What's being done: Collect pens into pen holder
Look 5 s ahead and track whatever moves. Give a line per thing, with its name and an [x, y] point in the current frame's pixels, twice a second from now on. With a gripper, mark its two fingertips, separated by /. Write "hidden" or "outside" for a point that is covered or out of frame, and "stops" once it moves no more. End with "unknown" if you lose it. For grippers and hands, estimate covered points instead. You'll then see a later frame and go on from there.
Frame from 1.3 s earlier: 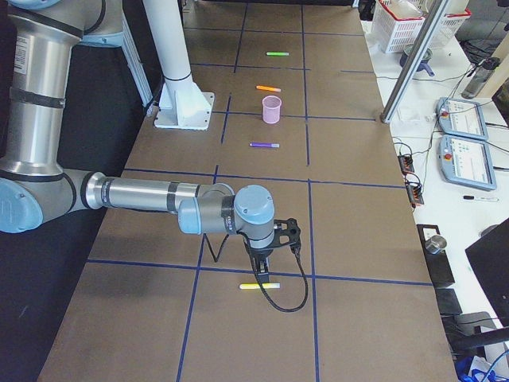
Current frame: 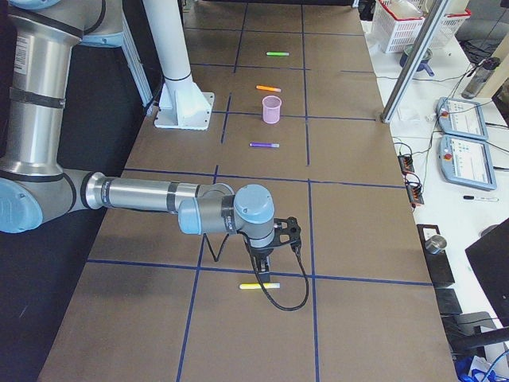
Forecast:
robot's left gripper: outside [294, 6]/[290, 13] [288, 26]/[287, 34] [285, 40]/[285, 47] [283, 47]/[282, 55] [282, 48]/[282, 55] [282, 48]/[281, 55] [282, 49]/[281, 56] [281, 50]/[281, 56] stops

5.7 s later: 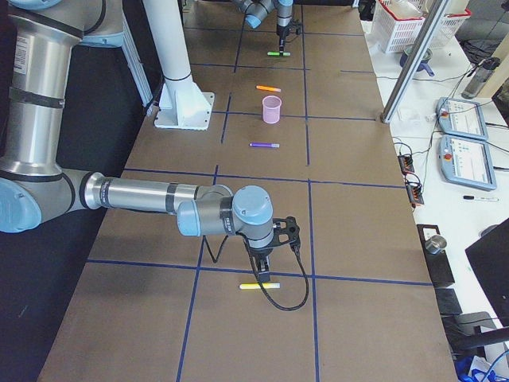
green highlighter pen: [278, 54] [282, 59] [286, 64] [289, 69] [283, 81] [277, 93] [272, 102] [273, 106] stops
robot's left gripper: [281, 54]/[280, 56] [292, 51]/[292, 52] [299, 53]/[299, 54] [293, 68]/[293, 69] [288, 87]/[288, 89] [280, 96]/[280, 98] [275, 92]/[275, 99] [272, 81]/[272, 90] [277, 64]/[276, 74] [277, 54]/[274, 63] [277, 53]/[273, 62]
robot's right gripper: [261, 247]/[265, 275] [261, 247]/[265, 275] [260, 248]/[264, 276] [259, 248]/[263, 276] [259, 248]/[264, 276] [259, 249]/[263, 277] [259, 249]/[263, 277] [259, 246]/[263, 274] [259, 240]/[261, 268] [263, 257]/[265, 283] [266, 269]/[269, 294]

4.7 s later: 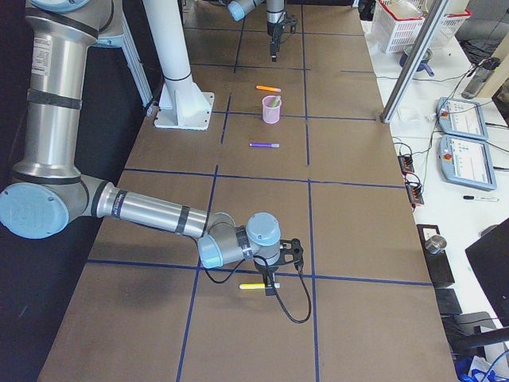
yellow highlighter pen: [259, 286] [259, 286] [259, 286] [259, 286] [259, 286] [268, 270] [277, 254] [288, 230] [300, 183] [306, 130] [296, 113]
robot's right gripper: [268, 262]/[270, 287] [265, 272]/[267, 296] [265, 274]/[268, 294] [265, 275]/[268, 292] [265, 277]/[267, 291] [265, 279]/[266, 288] [272, 271]/[273, 275] [292, 231]/[294, 235] [307, 177]/[309, 181] [311, 126]/[314, 129] [305, 99]/[307, 102]

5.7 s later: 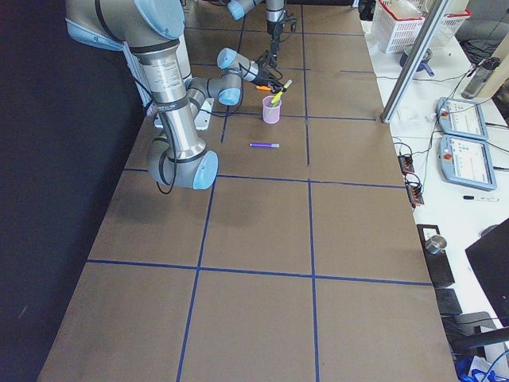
yellow highlighter pen: [281, 92] [277, 98] [273, 104] stops
robot's left gripper: [276, 52]/[274, 61] [277, 52]/[275, 61] [277, 52]/[275, 61] [277, 52]/[275, 61] [280, 60]/[278, 70] [279, 74]/[277, 83] [279, 82]/[277, 90] [274, 87]/[272, 93] stops
robot's right gripper: [285, 88]/[286, 90] [278, 95]/[279, 97] [277, 88]/[280, 98] [286, 88]/[290, 103] [296, 94]/[298, 110] [298, 106]/[301, 123] [296, 110]/[300, 127] stops

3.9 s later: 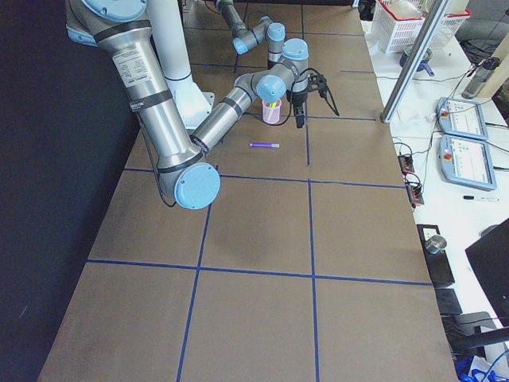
robot's left gripper: [273, 87]/[272, 93] [272, 89]/[272, 92] [272, 89]/[272, 92] [273, 89]/[272, 90] [282, 81]/[281, 82] [289, 77]/[288, 78] [284, 86]/[283, 87] [282, 94]/[282, 96] [284, 99]/[283, 101] [284, 97]/[283, 102] [283, 89]/[278, 98]

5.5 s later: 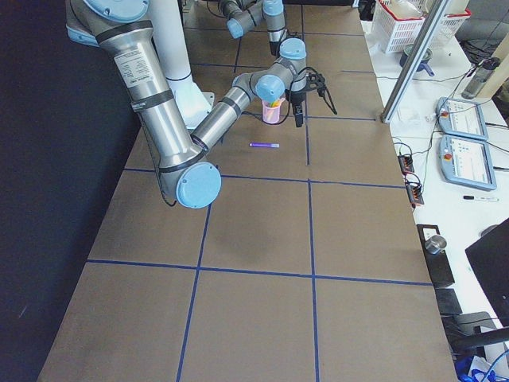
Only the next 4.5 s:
purple highlighter pen: [264, 145] [264, 145] [264, 145] [264, 145] [264, 145] [264, 145] [264, 144] [266, 140] [272, 125] [279, 110]
robot's left gripper: [284, 75]/[280, 85] [288, 59]/[286, 68] [289, 54]/[288, 64] [289, 52]/[287, 61] [288, 50]/[286, 59] [288, 50]/[286, 58] [288, 50]/[285, 58] [288, 50]/[285, 59] [287, 51]/[285, 59] [285, 54]/[283, 63]
robot's right gripper: [295, 109]/[299, 126] [290, 115]/[290, 131] [273, 125]/[271, 139] [263, 130]/[262, 143] [270, 136]/[269, 146] [272, 140]/[272, 148] [269, 142]/[269, 148] [268, 144]/[268, 147] [271, 132]/[271, 135] [286, 112]/[286, 115]

